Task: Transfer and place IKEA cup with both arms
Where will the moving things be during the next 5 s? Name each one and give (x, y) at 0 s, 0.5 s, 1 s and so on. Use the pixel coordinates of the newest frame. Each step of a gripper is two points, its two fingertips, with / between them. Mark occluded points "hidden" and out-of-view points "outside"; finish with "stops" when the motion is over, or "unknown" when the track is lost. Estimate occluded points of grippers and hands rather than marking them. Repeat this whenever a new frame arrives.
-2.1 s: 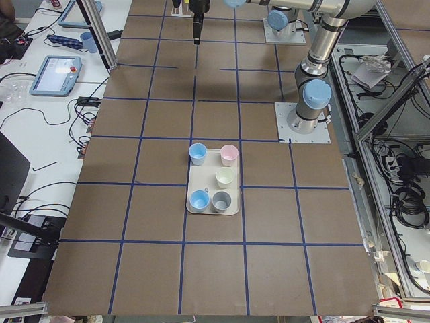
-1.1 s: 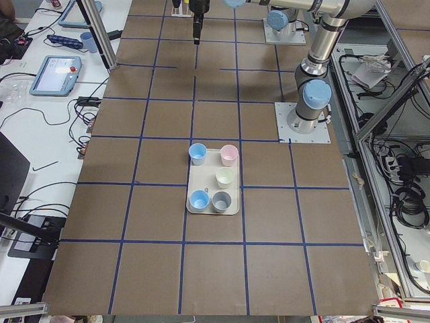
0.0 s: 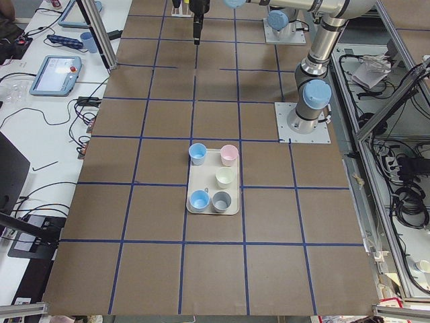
robot's left gripper: (197, 45)/(199, 32) (197, 45)/(199, 32) (197, 45)/(199, 32) (198, 45)/(200, 32) (198, 45)/(200, 32) (197, 45)/(199, 32) (197, 45)/(199, 32) (196, 44)/(198, 31) (197, 42)/(199, 28) (198, 42)/(199, 27) (203, 40)/(203, 21)

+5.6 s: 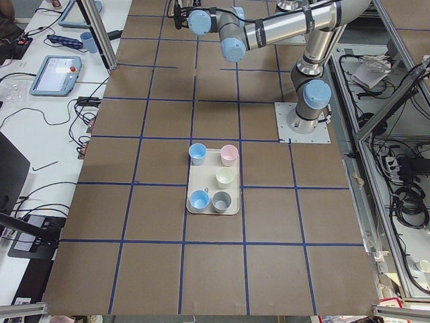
robot's left gripper: (197, 23)/(197, 1) (202, 14)/outside (211, 13)/outside (212, 7)/outside (210, 8)/outside (209, 6)/outside (213, 0)/outside outside outside outside outside

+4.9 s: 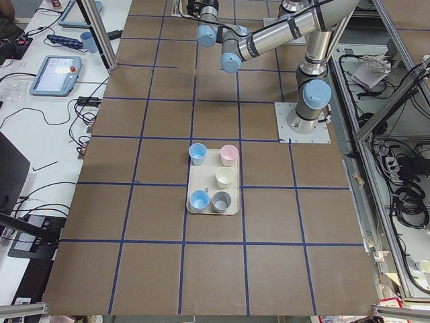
yellow cup: hidden hidden (203, 4) (202, 26) (200, 57) (200, 88) (205, 116) (206, 141) (203, 154) (200, 166) (202, 172)
robot's left gripper: outside outside (204, 5)/(205, 4) (196, 37)/(196, 36) (197, 63)/(197, 62) (200, 96)/(200, 95) (205, 125)/(205, 124) (204, 155)/(205, 153) (199, 173)/(199, 171) (198, 178)/(198, 177) (201, 181)/(201, 180)

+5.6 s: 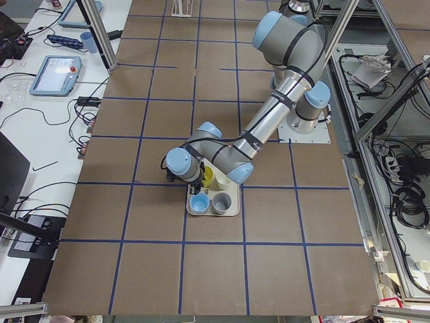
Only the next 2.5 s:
robot's left gripper: (203, 184)/(203, 182) (200, 190)/(204, 174) (199, 188)/(202, 172) (191, 170)/(196, 153) (186, 111)/(192, 95) (199, 67)/(203, 54)

